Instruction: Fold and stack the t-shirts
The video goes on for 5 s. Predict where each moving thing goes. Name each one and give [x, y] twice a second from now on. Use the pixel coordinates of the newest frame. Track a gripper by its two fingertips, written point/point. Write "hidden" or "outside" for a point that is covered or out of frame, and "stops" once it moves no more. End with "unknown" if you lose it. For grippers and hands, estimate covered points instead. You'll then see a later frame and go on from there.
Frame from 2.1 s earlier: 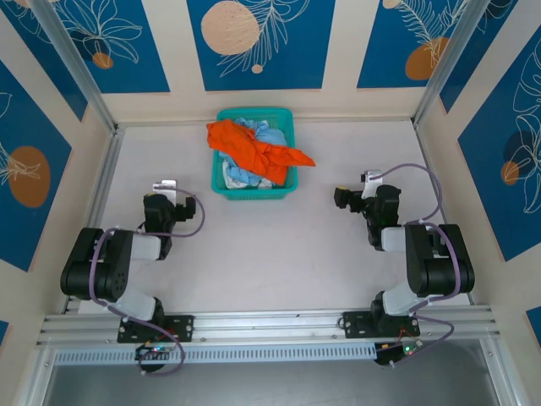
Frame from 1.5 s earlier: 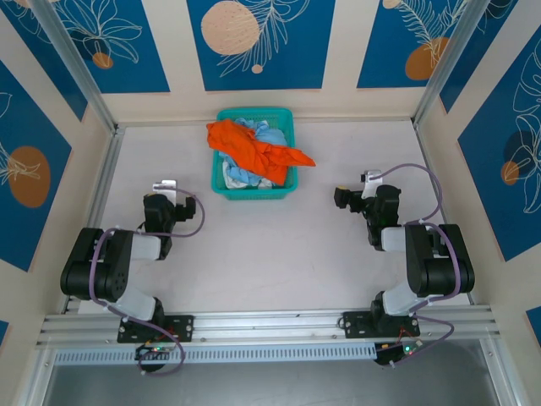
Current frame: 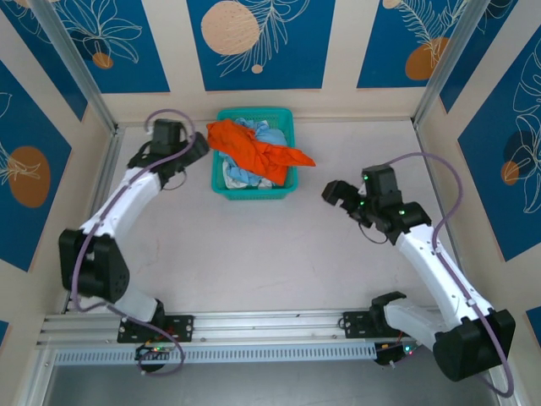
orange t-shirt: [255, 152] [256, 153] [256, 153] [229, 155] [182, 157] [137, 206] [172, 200] [186, 200] [189, 206] [192, 210] [198, 210]
teal basket with clothes: [254, 153] [254, 153] [254, 153] [254, 153] [254, 153] [254, 153] [263, 150] [302, 145] [350, 140] [385, 139] [391, 139]
robot's left gripper: [176, 160]/[200, 145] [239, 156]/[259, 148] [253, 154]/[253, 154] [251, 128]/[251, 128] [122, 55]/[122, 55] [134, 126]/[134, 126] [170, 134]/[170, 134] [184, 170]/[184, 170] [193, 181]/[193, 181] [227, 194]/[227, 194] [255, 202]/[255, 202]
robot's right gripper: [329, 193]/[353, 207] [313, 240]/[341, 250] [319, 246]/[347, 255] [323, 243]/[351, 253] [327, 215]/[351, 230] [291, 180]/[312, 193] [297, 182]/[305, 186] [350, 173]/[354, 176] [400, 169]/[405, 172] [423, 165]/[438, 172] [356, 139]/[377, 148]

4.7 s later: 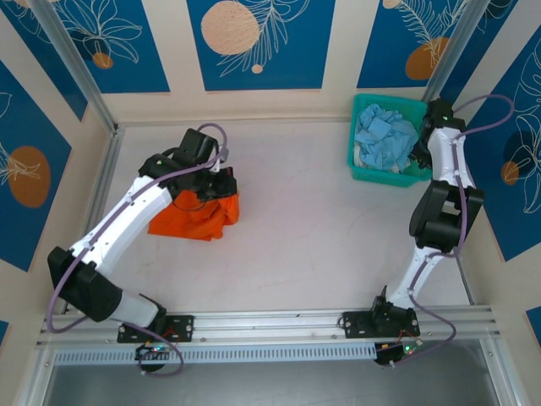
orange t-shirt: [194, 210] [200, 210] [208, 211] [214, 212] [214, 213] [212, 213] [210, 213] [213, 213] [219, 212] stops
teal basket with clothes: [391, 140] [390, 139] [394, 138] [401, 138] stops
robot's left gripper: [235, 192]/[235, 192] [256, 207]/[256, 207] [263, 211]/[264, 211] [279, 207]/[280, 207] [250, 193]/[275, 195] [182, 227]/[198, 211] [156, 252]/[172, 231] [159, 248]/[175, 226] [178, 241]/[195, 220] [176, 242]/[191, 223] [170, 250]/[187, 230]
robot's right gripper: [420, 160]/[438, 170] [328, 150]/[349, 155] [347, 159]/[364, 161] [367, 163]/[379, 165] [348, 145]/[370, 152] [260, 219]/[277, 222] [196, 213]/[213, 209] [223, 211]/[224, 211] [243, 191]/[243, 191] [206, 201]/[224, 200] [222, 213]/[225, 212]

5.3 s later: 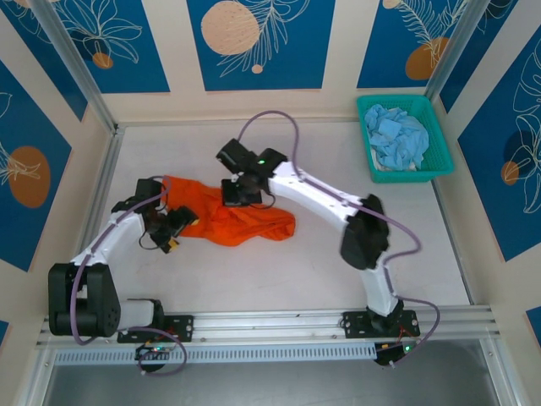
orange t-shirt: [221, 214] [237, 223] [267, 233] [267, 233] [267, 233] [267, 233] [266, 233] [266, 233] [267, 232] [236, 208] [224, 206]
robot's left gripper: [179, 243]/[195, 224] [187, 237]/[203, 215] [185, 235]/[204, 214] [187, 235]/[200, 225] [194, 227]/[195, 226] [195, 221]/[195, 221] [184, 218]/[194, 212] [184, 225]/[190, 221] [190, 222]/[190, 222] [172, 141]/[172, 141] [175, 152]/[175, 152]
robot's right gripper: [232, 203]/[232, 203] [317, 221]/[318, 222] [337, 234]/[342, 239] [322, 217]/[337, 224] [291, 230]/[305, 233] [296, 235]/[297, 235] [302, 226]/[302, 227] [303, 228]/[304, 228] [305, 225]/[306, 226] [352, 148]/[353, 148] [307, 184]/[318, 191]

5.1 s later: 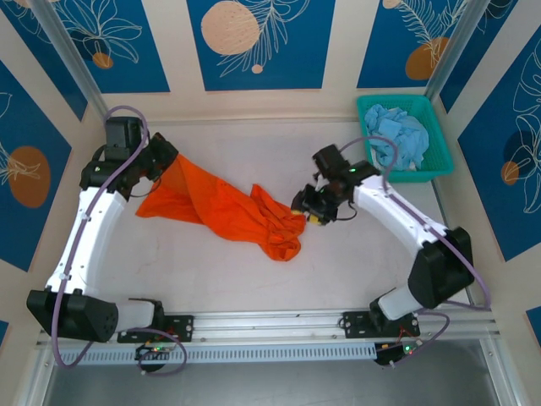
orange t-shirt: [223, 207] [223, 209] [228, 199] [226, 171] [245, 164] [261, 167] [262, 177] stops
robot's left gripper: [175, 152]/[175, 152] [179, 157]/[179, 157] [165, 143]/[165, 143] [114, 101]/[114, 101] [133, 113]/[133, 113] [148, 71]/[148, 71] [168, 153]/[168, 153] [167, 139]/[167, 139] [172, 136]/[172, 136] stops
robot's right gripper: [296, 211]/[309, 218] [275, 235]/[288, 239] [296, 200]/[296, 201] [344, 155]/[344, 155] [348, 172]/[348, 173] [362, 107]/[362, 108] [337, 137]/[343, 143] [303, 185]/[315, 193] [297, 215]/[308, 220] [296, 205]/[306, 210] [300, 202]/[301, 202]

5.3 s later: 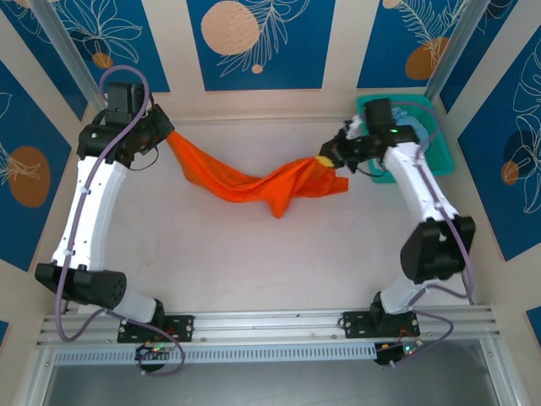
orange t-shirt: [260, 180] [261, 198] [263, 199] [263, 199] [263, 199] [260, 197] [257, 205] [258, 179] [262, 127] [254, 154] [237, 236]
robot's left gripper: [163, 127]/[163, 127] [171, 157]/[171, 157] [176, 161]/[176, 161] [177, 162]/[177, 162] [177, 162]/[177, 162] [178, 173]/[178, 173] [179, 186]/[179, 186] [182, 246]/[182, 246] [189, 61]/[189, 61] [171, 219]/[171, 219] [150, 273]/[159, 260]
robot's right gripper: [316, 158]/[317, 159] [321, 184]/[330, 193] [325, 212]/[336, 221] [321, 237]/[328, 241] [322, 236]/[325, 238] [319, 212]/[319, 212] [333, 187]/[334, 188] [333, 223]/[334, 223] [346, 51]/[347, 51] [323, 219]/[323, 220] [308, 266]/[322, 271]

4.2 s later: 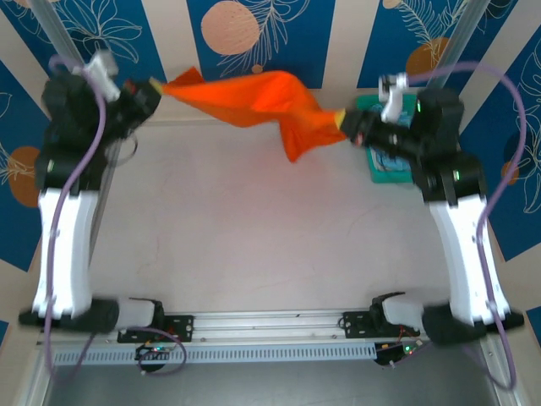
orange t-shirt: [264, 106] [247, 187] [233, 252] [233, 252] [243, 236] [260, 209] stops
robot's left gripper: [162, 87]/[162, 87] [165, 264]/[166, 262] [133, 262]/[149, 241] [170, 223]/[184, 214] [191, 215]/[203, 208] [206, 171]/[222, 161] [189, 175]/[206, 165] [187, 210]/[200, 201] [189, 213]/[199, 206] [192, 212]/[199, 206] [195, 209]/[197, 207]
robot's right gripper: [337, 115]/[338, 115] [314, 262]/[315, 262] [314, 235]/[330, 244] [272, 189]/[277, 191] [278, 185]/[284, 188] [309, 161]/[315, 166] [296, 164]/[308, 172] [287, 241]/[301, 246] [290, 264]/[305, 269] [288, 266]/[303, 270] [287, 269]/[301, 273]

